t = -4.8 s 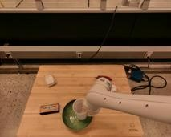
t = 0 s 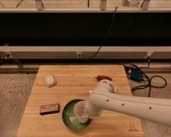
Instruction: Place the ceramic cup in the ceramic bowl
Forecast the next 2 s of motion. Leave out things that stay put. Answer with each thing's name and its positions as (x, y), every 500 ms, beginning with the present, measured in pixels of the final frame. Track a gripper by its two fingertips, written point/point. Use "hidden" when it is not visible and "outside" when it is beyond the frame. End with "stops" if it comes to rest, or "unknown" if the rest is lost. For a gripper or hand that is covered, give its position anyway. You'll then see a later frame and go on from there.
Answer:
robot's right gripper: (89, 118)/(87, 117) (89, 118)/(87, 117) (89, 118)/(87, 117) (93, 120)/(81, 114) (95, 121)/(76, 111)

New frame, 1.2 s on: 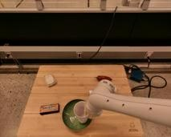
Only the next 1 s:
robot's right gripper: (90, 119)/(85, 116) (95, 121)/(78, 112) (94, 120)/(75, 110)

